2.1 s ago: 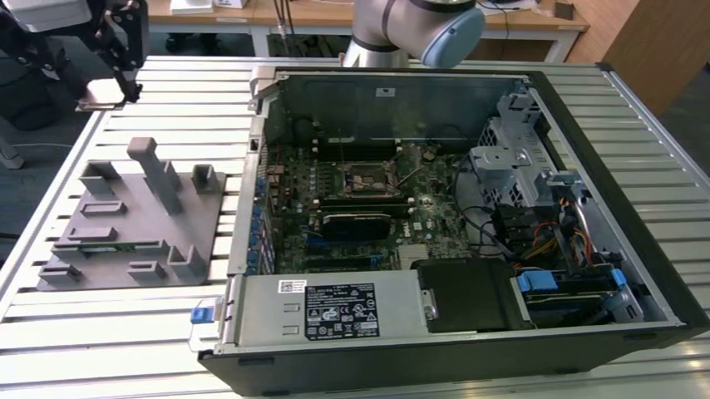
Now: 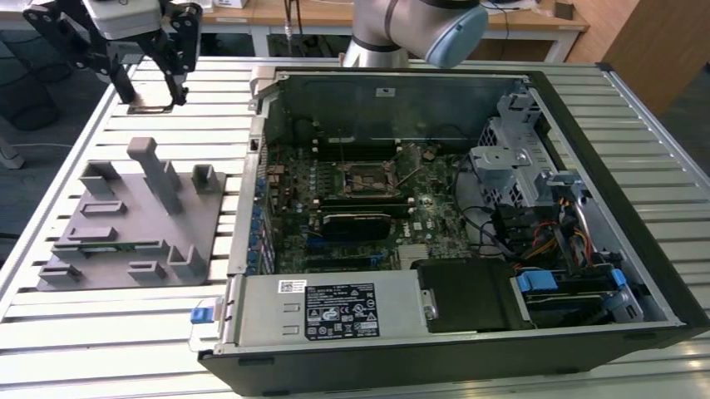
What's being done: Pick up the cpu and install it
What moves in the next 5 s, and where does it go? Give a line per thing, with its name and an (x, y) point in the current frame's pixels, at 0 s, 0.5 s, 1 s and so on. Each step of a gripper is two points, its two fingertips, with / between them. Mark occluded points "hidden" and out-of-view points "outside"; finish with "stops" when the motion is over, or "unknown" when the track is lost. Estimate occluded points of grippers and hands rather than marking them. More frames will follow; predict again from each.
square silver CPU chip: (152, 99) (162, 99) (173, 100) (183, 101) (193, 102) (203, 103) (212, 103) (222, 104) (230, 105) (241, 105) (254, 105)
gripper: (180, 123)/(138, 123) (191, 123)/(149, 123) (201, 124)/(159, 124) (210, 124)/(169, 124) (220, 125)/(179, 125) (228, 126)/(188, 126) (238, 126)/(198, 126) (246, 126)/(206, 127) (255, 127)/(215, 127) (264, 127)/(225, 128) (277, 127)/(238, 128)

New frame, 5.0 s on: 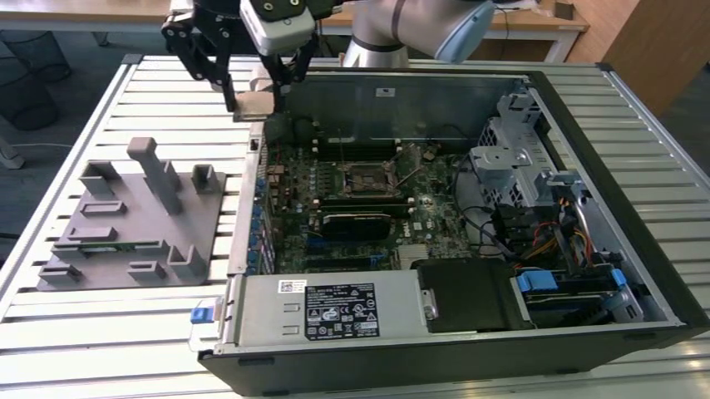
square silver CPU chip: (254, 105) (267, 107) (278, 108) (287, 109) (296, 110) (306, 111) (319, 112) (328, 110) (335, 107) (341, 107) (351, 110)
gripper: (277, 127)/(238, 128) (289, 128)/(250, 128) (299, 129)/(261, 129) (308, 129)/(270, 130) (317, 130)/(279, 130) (326, 131)/(289, 131) (338, 131)/(301, 131) (348, 129)/(311, 129) (351, 123)/(316, 124) (356, 125)/(322, 125) (366, 126)/(331, 127)

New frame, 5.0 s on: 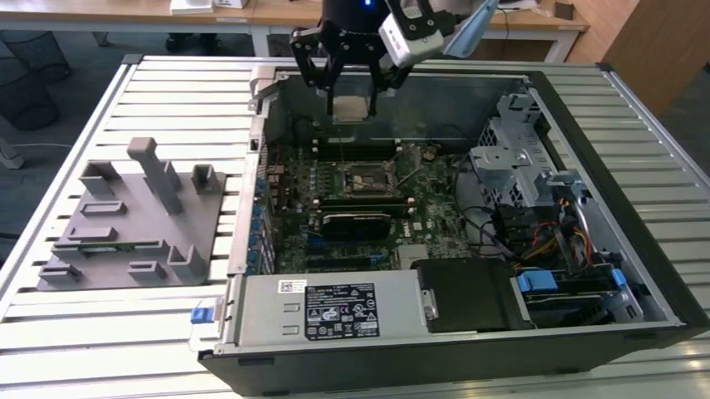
square silver CPU chip: (351, 110) (359, 111) (365, 112) (367, 113) (370, 114) (372, 115) stops
gripper: (366, 126)/(331, 127) (374, 128)/(339, 128) (380, 128)/(346, 128) (385, 128)/(351, 129) (387, 128)/(353, 129) (387, 129)/(354, 130) (388, 131)/(354, 131) stops

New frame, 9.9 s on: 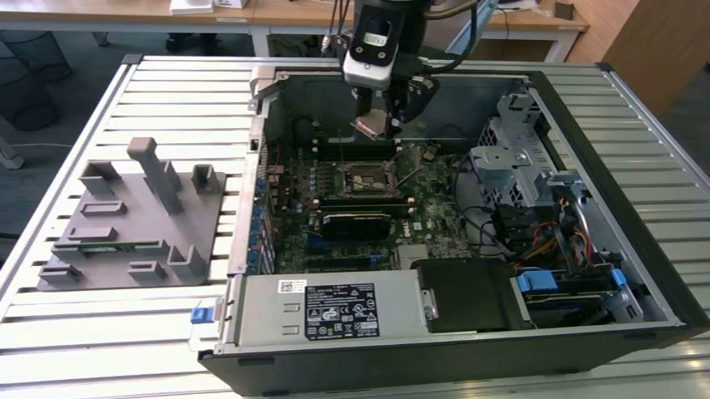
square silver CPU chip: (373, 124) (373, 125) (373, 126) (373, 126) (373, 128) (373, 128) (373, 130) (374, 132) (375, 135) (375, 138) (376, 141)
gripper: (387, 148)/(364, 130) (387, 150)/(365, 131) (386, 151)/(366, 131) (386, 152)/(367, 132) (385, 153)/(368, 132) (384, 155)/(370, 133) (383, 157)/(371, 135) (383, 159)/(372, 136) (382, 162)/(373, 140) (381, 166)/(374, 143) (380, 168)/(374, 145)

